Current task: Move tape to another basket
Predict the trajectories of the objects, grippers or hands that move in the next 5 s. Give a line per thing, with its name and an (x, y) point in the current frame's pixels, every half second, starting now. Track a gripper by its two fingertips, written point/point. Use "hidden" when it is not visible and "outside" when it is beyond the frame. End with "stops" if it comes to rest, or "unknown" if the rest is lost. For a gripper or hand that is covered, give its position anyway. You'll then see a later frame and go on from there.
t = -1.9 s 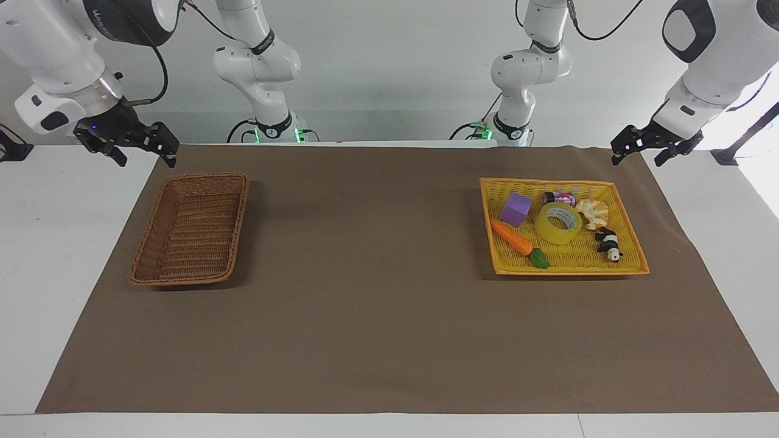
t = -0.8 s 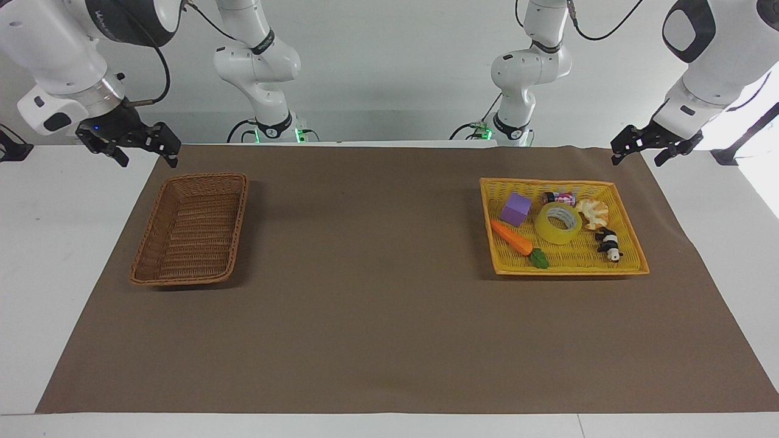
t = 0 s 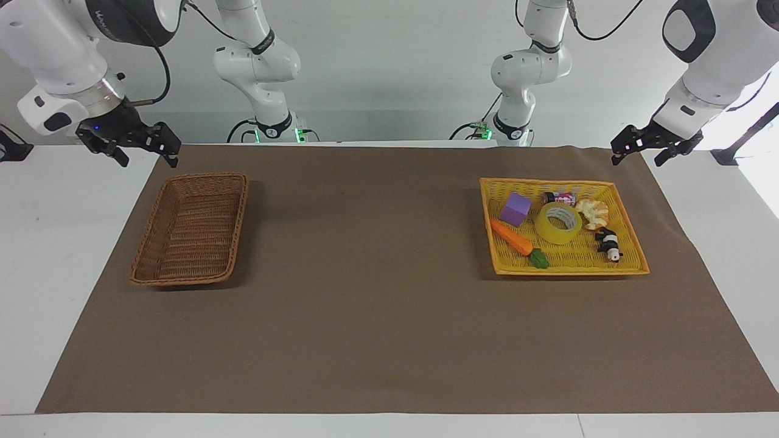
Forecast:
yellow tape roll: (559, 223) (559, 223) (559, 223) (559, 223) (559, 223) (558, 224) (557, 225) (568, 223) (503, 217) (441, 201) (427, 195)
robot's left gripper: (617, 162)/(657, 162) (616, 168)/(655, 168) (586, 199)/(620, 198) (569, 216)/(600, 214) (565, 223)/(591, 222) (566, 228)/(579, 227) (567, 229)/(574, 229) (580, 226)/(587, 225) (516, 220)/(523, 220) (451, 208)/(458, 209) (438, 202)/(446, 203)
robot's right gripper: (128, 163)/(173, 164) (128, 163)/(173, 164) (128, 163)/(173, 164) (128, 163)/(174, 164) (128, 163)/(174, 164) (128, 163)/(174, 164) (128, 163)/(174, 164) (127, 163)/(173, 164) (145, 169)/(186, 160) (211, 178)/(236, 157) (287, 195)/(305, 168)

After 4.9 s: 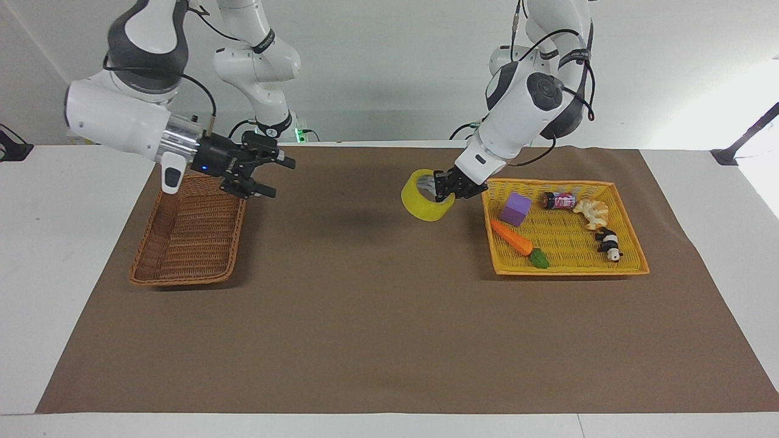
yellow tape roll: (427, 195) (427, 195) (426, 194) (425, 193) (426, 193) (426, 193) (409, 198) (323, 204) (238, 205) (206, 206) (204, 213)
robot's left gripper: (438, 202)/(446, 203) (438, 202)/(445, 203) (437, 202)/(445, 203) (436, 201)/(443, 202) (436, 201)/(444, 202) (437, 201)/(444, 202) (433, 194)/(458, 196) (521, 187)/(554, 186) (588, 185)/(624, 184) (595, 176)/(633, 175) (596, 174)/(634, 174)
robot's right gripper: (274, 192)/(292, 165) (357, 204)/(374, 180) (393, 199)/(411, 178) (407, 196)/(425, 176) (407, 197)/(421, 183) (409, 197)/(419, 186) (401, 201)/(411, 190) (305, 212)/(313, 201) (204, 204)/(209, 193) (191, 213)/(197, 202) (188, 218)/(195, 207)

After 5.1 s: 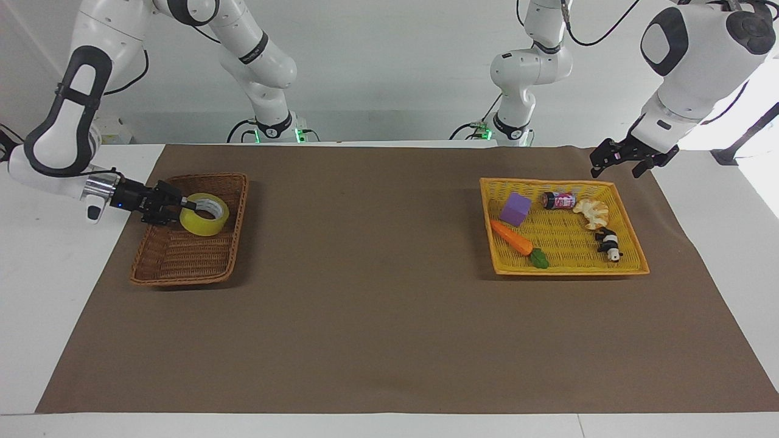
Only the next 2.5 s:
robot's right gripper: (189, 219)/(196, 208) (175, 226)/(188, 205) (151, 217)/(179, 197) (149, 181)/(189, 173) (134, 138)/(179, 137) (132, 154)/(176, 155)

